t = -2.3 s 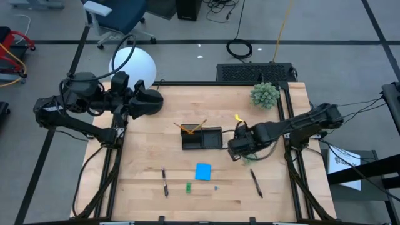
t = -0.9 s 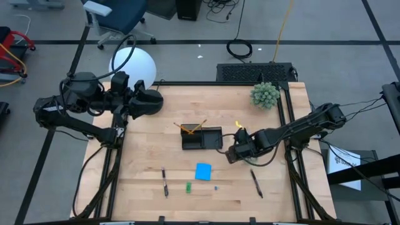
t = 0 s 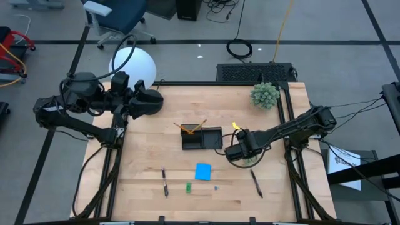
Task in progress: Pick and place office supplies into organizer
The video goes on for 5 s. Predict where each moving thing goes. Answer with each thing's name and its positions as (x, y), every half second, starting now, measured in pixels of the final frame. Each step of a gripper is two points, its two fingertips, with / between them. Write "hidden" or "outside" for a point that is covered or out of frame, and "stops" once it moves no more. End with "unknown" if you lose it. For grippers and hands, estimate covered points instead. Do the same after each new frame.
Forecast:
robot's right gripper: (247, 151)/(250, 150) (243, 158)/(248, 157) (242, 159)/(249, 157) (242, 159)/(248, 158) (240, 163)/(246, 161) (240, 163)/(245, 160) (240, 162)/(246, 160) (245, 160)/(246, 160) (245, 161)/(246, 160) (246, 159)/(246, 159) (244, 156)/(244, 156)

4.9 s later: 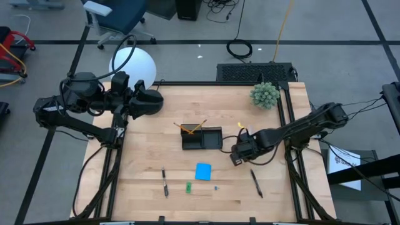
green-handled scissors: hidden (241, 137) (227, 135) (218, 132) (213, 129) (211, 124) (211, 119) (210, 113) (209, 103) (202, 96) (193, 96)
robot's left gripper: (163, 99)/(160, 105) (163, 99)/(160, 105) (163, 99)/(160, 105) (162, 98)/(159, 104) (164, 98)/(160, 105) (163, 98)/(160, 103) (167, 98)/(164, 103) (172, 107)/(168, 113) (169, 101)/(168, 112) (163, 83)/(170, 100) (178, 82)/(187, 95)
robot's right gripper: (245, 157)/(245, 157) (236, 151)/(236, 151) (223, 149)/(223, 149) (214, 147)/(214, 147) (210, 141)/(210, 141) (209, 137)/(209, 137) (211, 131)/(211, 131) (214, 126)/(213, 126) (211, 115)/(211, 115) (204, 110)/(204, 110) (193, 113)/(193, 113)

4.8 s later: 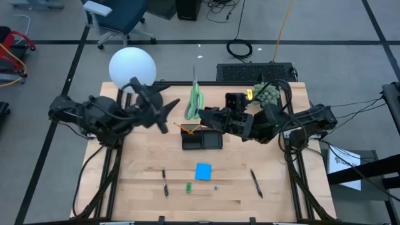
green-handled scissors: (194, 96) (191, 96) (189, 96) (189, 96) (191, 96) (191, 96) (190, 95) (188, 96) (185, 97) (168, 97) (148, 81)
robot's left gripper: (173, 85)/(181, 99) (180, 80)/(189, 93) (182, 74)/(192, 86) (183, 72)/(195, 85) (188, 74)/(200, 86) (193, 79)/(199, 86) (195, 82)/(196, 83) (193, 84)/(194, 84) (190, 85)/(190, 85) (175, 81)/(176, 81) (159, 68)/(159, 69)
robot's right gripper: (198, 111)/(197, 111) (195, 113)/(195, 113) (194, 113)/(194, 113) (194, 113)/(194, 113) (195, 112)/(194, 112) (195, 112)/(195, 112) (195, 111)/(194, 111) (196, 112)/(192, 111) (197, 112)/(190, 111) (185, 123)/(181, 120) (180, 140)/(179, 135)

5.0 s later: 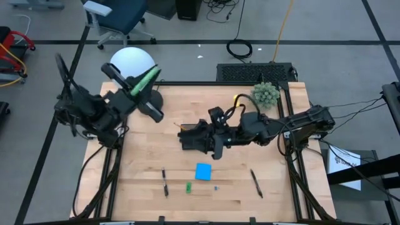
green-handled scissors: (148, 81) (139, 81) (161, 91) (176, 98) (187, 103) (198, 108) (193, 108) (191, 110) stops
robot's left gripper: (159, 68)/(159, 69) (155, 73)/(155, 73) (171, 90)/(172, 91) (189, 101)/(189, 102) (199, 107)/(200, 108) (204, 110)/(204, 111) (198, 109)/(198, 110) (197, 113)/(197, 114) (195, 116)/(196, 117) (193, 114)/(194, 115) (193, 111)/(194, 112)
robot's right gripper: (180, 140)/(179, 135) (196, 142)/(197, 136) (208, 129)/(210, 123) (207, 129)/(209, 124) (206, 131)/(208, 126) (206, 131)/(208, 126) (206, 131)/(208, 125) (206, 131)/(208, 125) (205, 129)/(207, 124) (202, 132)/(204, 127) (202, 132)/(204, 128)

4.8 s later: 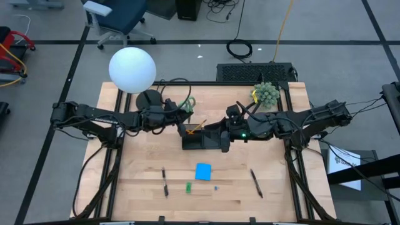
green-handled scissors: (188, 109) (189, 115) (191, 121) (191, 125) (191, 129) (190, 130) stops
robot's left gripper: (193, 112)/(193, 112) (193, 112)/(194, 113) (194, 118)/(194, 120) (195, 124)/(196, 126) (197, 123)/(198, 125) (194, 121)/(195, 126) (184, 130)/(181, 137) (169, 142)/(164, 151) (167, 137)/(163, 148) (170, 148)/(165, 157) (168, 154)/(162, 162)
robot's right gripper: (202, 132)/(204, 128) (201, 130)/(204, 126) (201, 130)/(204, 126) (202, 130)/(204, 126) (202, 131)/(204, 126) (201, 130)/(204, 125) (201, 122)/(204, 118) stops

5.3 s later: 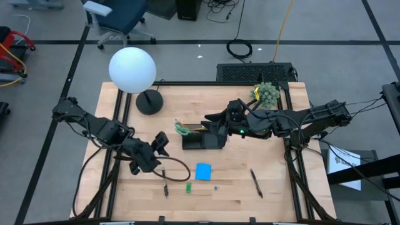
robot's left gripper: (168, 156)/(161, 163) (165, 176)/(157, 179) (168, 181)/(160, 185) (165, 180)/(156, 183) (169, 182)/(161, 186) (167, 181)/(159, 185) (165, 186)/(157, 187) (167, 183)/(159, 185) (169, 182)/(161, 184) (169, 180)/(161, 182) (170, 172)/(162, 174)

